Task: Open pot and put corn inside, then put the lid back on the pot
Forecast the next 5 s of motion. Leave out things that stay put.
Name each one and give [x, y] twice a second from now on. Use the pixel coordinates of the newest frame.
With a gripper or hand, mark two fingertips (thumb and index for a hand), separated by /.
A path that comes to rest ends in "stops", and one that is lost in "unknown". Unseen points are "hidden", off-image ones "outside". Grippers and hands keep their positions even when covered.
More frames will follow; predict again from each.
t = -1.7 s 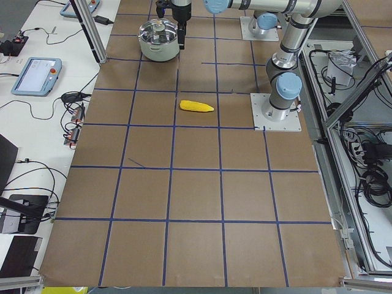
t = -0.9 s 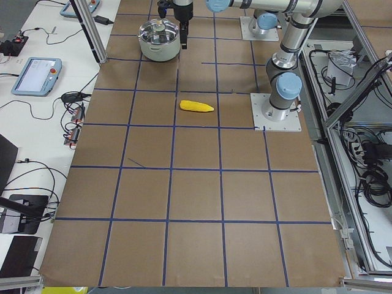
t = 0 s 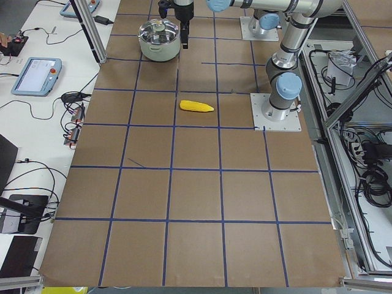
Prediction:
glass pot lid: [159, 31] [159, 31] [159, 31] [159, 31] [159, 31] [159, 31] [159, 31] [158, 30] [158, 30] [155, 21] hidden
robot's right gripper: outside [163, 2]/outside [160, 14]/[159, 6] [159, 24]/[159, 16] [155, 25]/[157, 16] [157, 29]/[158, 20] [158, 30]/[160, 22] [159, 30]/[160, 24] [159, 30]/[160, 25] [156, 19]/[157, 15] outside

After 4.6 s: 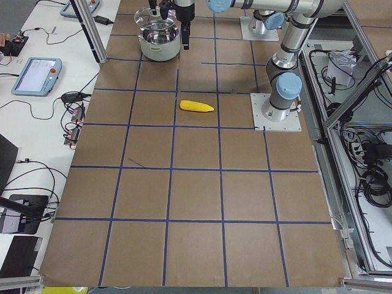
yellow corn cob: [196, 107] [196, 107] [196, 107] [196, 107] [196, 107] [195, 106] [190, 98] [178, 73] [168, 52] [161, 36] [158, 32]
human hand: [9, 39]/[3, 46] [11, 38]/[4, 46] [13, 38]/[5, 47] [15, 38]/[6, 47] outside outside outside [13, 37]/[10, 40] stops
robot's left gripper: [186, 50]/[187, 37] [188, 53]/[189, 40] [192, 74]/[194, 60] [192, 100]/[194, 87] [190, 110]/[192, 98] [193, 112]/[194, 101] [188, 106]/[189, 101] [177, 80]/[177, 76] [162, 54]/[162, 50] [157, 38]/[157, 35] [157, 34]/[157, 31]
robot's right gripper: [156, 14]/[157, 10] outside outside outside outside outside outside outside outside outside outside

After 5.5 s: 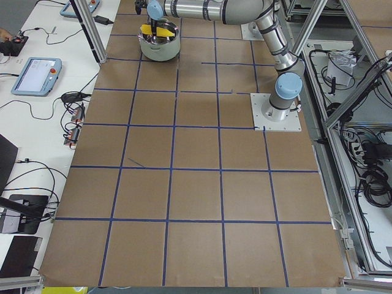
glass pot lid: hidden hidden hidden hidden [167, 5] [164, 11] [159, 20] [155, 28] stops
robot's left gripper: [155, 36]/[155, 31] [154, 37]/[155, 27] [155, 45]/[156, 35] [171, 55]/[172, 44] [186, 52]/[187, 41] [183, 49]/[184, 38] stops
robot's right gripper: outside outside outside outside outside [164, 11]/[164, 7] [158, 22]/[158, 17] [155, 25]/[155, 20] [154, 27]/[154, 22] stops

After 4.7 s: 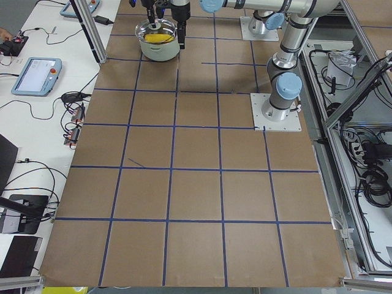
human hand: [13, 37]/[10, 40] [13, 37]/[10, 40] [13, 37]/[10, 40] [13, 37]/[10, 40] [13, 37]/[10, 40] [13, 37]/[10, 40] [13, 37]/[10, 41] [12, 37]/[9, 41] [13, 37]/[8, 44] [14, 38]/[6, 47] [15, 38]/[6, 49]
robot's right gripper: [155, 29]/[155, 24] [156, 27]/[156, 22] [157, 28]/[157, 23] [158, 28]/[158, 23] [159, 28]/[159, 23] [160, 28]/[160, 23] [159, 28]/[159, 22] [154, 25]/[154, 18] [147, 8]/outside outside outside

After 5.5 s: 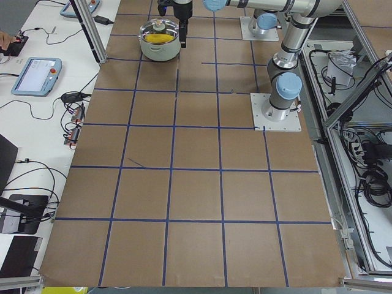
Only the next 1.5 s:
human hand: [15, 39]/[6, 49] [11, 37]/[4, 45] [7, 36]/[3, 40] [4, 35]/[1, 37]

